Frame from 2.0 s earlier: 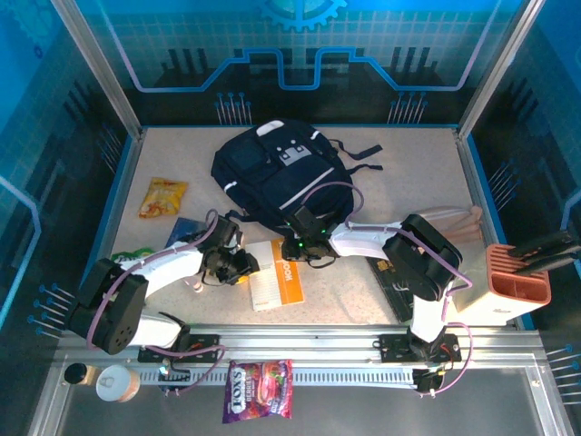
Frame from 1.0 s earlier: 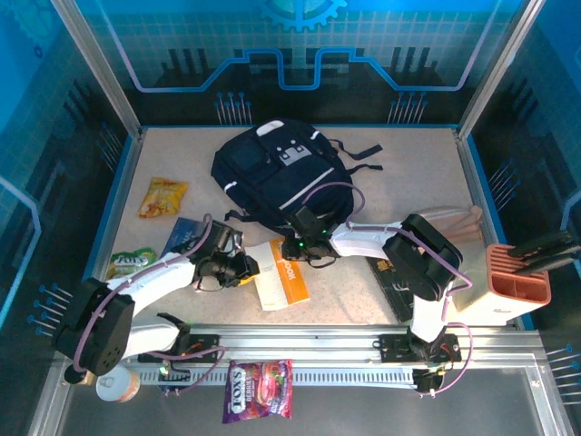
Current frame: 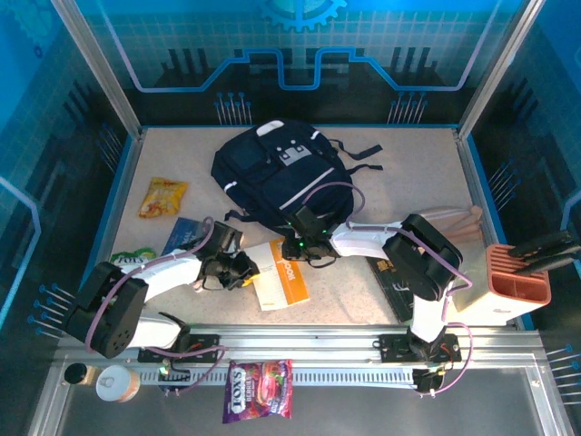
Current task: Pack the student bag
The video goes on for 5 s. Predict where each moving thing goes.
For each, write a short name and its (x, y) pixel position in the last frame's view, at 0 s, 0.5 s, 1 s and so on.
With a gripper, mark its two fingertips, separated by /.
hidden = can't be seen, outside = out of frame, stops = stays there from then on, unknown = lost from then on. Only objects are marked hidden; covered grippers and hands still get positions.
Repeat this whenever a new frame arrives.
white and orange notebook: (277, 273) (258, 255) (249, 197) (251, 174) (255, 161) (293, 162) (339, 165) (374, 181) (384, 190) (386, 195) (387, 198)
robot's left gripper: (254, 278)/(258, 276) (245, 258)/(246, 258) (236, 200)/(236, 199) (245, 166)/(245, 165) (245, 163)/(246, 163) (244, 176)/(251, 162) (270, 187)/(294, 182) (301, 188)/(324, 195) (310, 198)/(322, 205) (313, 200)/(316, 202) (314, 189)/(315, 189)
robot's right gripper: (287, 254)/(293, 254) (289, 240)/(306, 239) (303, 200)/(319, 210) (284, 179)/(289, 200) (280, 169)/(282, 182) (287, 167)/(287, 168) (347, 170)/(347, 171) (383, 189)/(384, 189) (392, 198)/(392, 198) (393, 201)/(394, 201) (399, 205)/(400, 206)

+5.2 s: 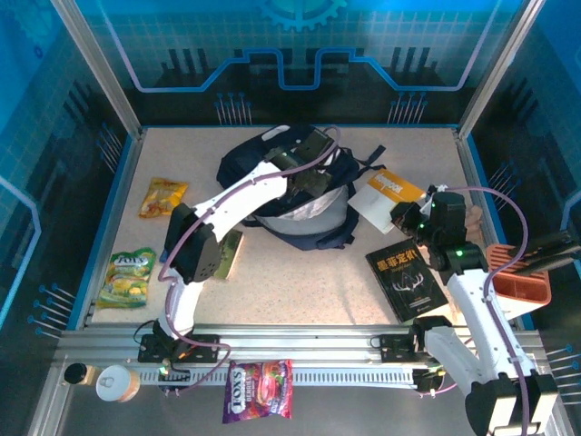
navy blue backpack: (290, 185) (294, 187) (298, 189) (298, 188) (291, 185) (282, 184) (279, 183) stops
white and orange notebook: (387, 200) (355, 194) (330, 190) hidden hidden hidden hidden hidden hidden hidden hidden
black book with gold lettering: (407, 281) (407, 281) (407, 281) (407, 281) (407, 281) (407, 281) (407, 281) (398, 273) (384, 254) (381, 250) (377, 249)
robot's left gripper: (314, 180)/(315, 180) (318, 168)/(319, 169) (313, 160)/(314, 160) (310, 155)/(310, 155) (300, 154)/(300, 154) (288, 172)/(304, 173) (263, 187)/(291, 184) (267, 189)/(293, 184) (303, 210)/(327, 203) (335, 237)/(358, 229) (334, 239)/(357, 232)
robot's right gripper: (395, 208)/(395, 209) (366, 206)/(366, 206) (335, 199)/(335, 199) (316, 187)/(317, 188) (310, 186)/(323, 201) (349, 204)/(369, 219) (372, 244)/(397, 259) (368, 252)/(388, 272) (357, 219)/(375, 238) (379, 236)/(402, 251) (375, 244)/(396, 260)

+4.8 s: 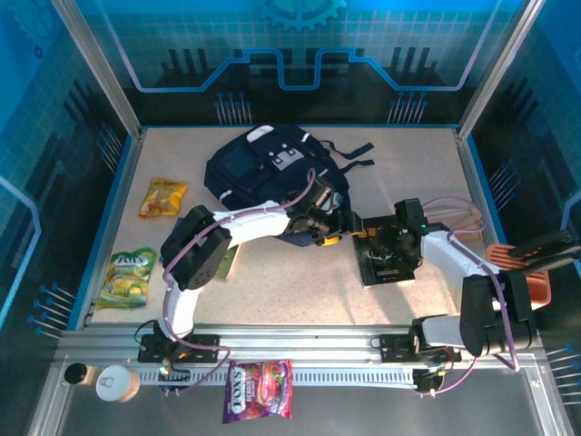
navy blue backpack: (279, 183) (271, 176) stops
robot's left gripper: (338, 240)/(360, 232) (320, 230)/(342, 224) (333, 238)/(347, 236) (339, 245)/(352, 242) (343, 246)/(355, 242) (346, 245)/(356, 241) (353, 238)/(362, 235) (351, 245)/(361, 240) (355, 241)/(360, 238) stops
robot's right gripper: (380, 244)/(402, 259) (370, 243)/(389, 261) (375, 242)/(393, 253) stops

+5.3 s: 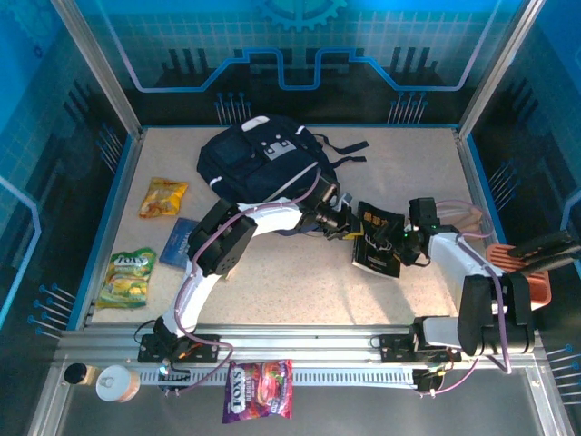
navy blue backpack: (268, 173) (268, 173) (268, 173) (268, 173) (268, 173) (268, 173) (268, 173) (268, 174) (269, 174) (277, 182) (287, 190)
black book with gold lettering: (378, 239) (342, 193) (307, 171) (296, 166) (296, 164) (326, 167) (368, 173) (382, 188) (383, 191) (379, 194) (354, 192)
robot's left gripper: (359, 235)/(362, 234) (333, 195)/(335, 194) (290, 170)/(291, 168) (287, 165)/(287, 163) (284, 171)/(285, 169) (270, 191)/(286, 175) (282, 183)/(307, 185) (292, 187)/(309, 195) (297, 192)/(299, 194) (292, 169)/(293, 169) (303, 166)/(304, 166)
robot's right gripper: (379, 239)/(394, 253) (372, 213)/(386, 232) (344, 192)/(346, 215) (314, 174)/(312, 197) (316, 179)/(315, 188) (336, 182)/(337, 184) (386, 189)/(387, 191) (391, 205)/(392, 207) (390, 207)/(392, 209) (393, 209)/(394, 211) (362, 214)/(363, 216)

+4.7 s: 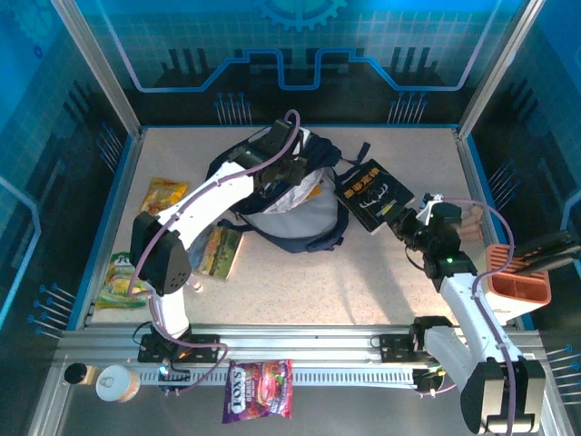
navy blue backpack: (282, 187) (290, 191) (295, 194) (297, 197) (298, 197) (297, 195) (297, 193) (304, 184) stops
black book with gold lettering: (375, 195) (340, 189) (315, 185) (302, 185) hidden hidden hidden hidden hidden hidden hidden
book with blue and green landscape cover: (202, 248) (202, 248) (202, 248) (202, 248) (202, 248) (202, 248) (202, 248) (202, 248) (203, 246) (212, 246) (241, 249)
robot's left gripper: (295, 166)/(296, 166) (306, 166)/(307, 167) (308, 166)/(309, 166) (306, 165)/(307, 165) (304, 169)/(306, 170) (262, 211)/(284, 206) (266, 205)/(288, 198) (257, 201)/(284, 192) (203, 228)/(228, 212) (216, 230)/(241, 216) (257, 238)/(280, 222)
robot's right gripper: (386, 210)/(387, 212) (349, 212)/(350, 214) (320, 192)/(321, 195) (308, 190)/(315, 201) (357, 190)/(370, 208) (375, 198)/(394, 215) (361, 203)/(382, 218) (343, 205)/(370, 218) (316, 203)/(345, 209) (313, 204)/(342, 211) (308, 208)/(336, 214)

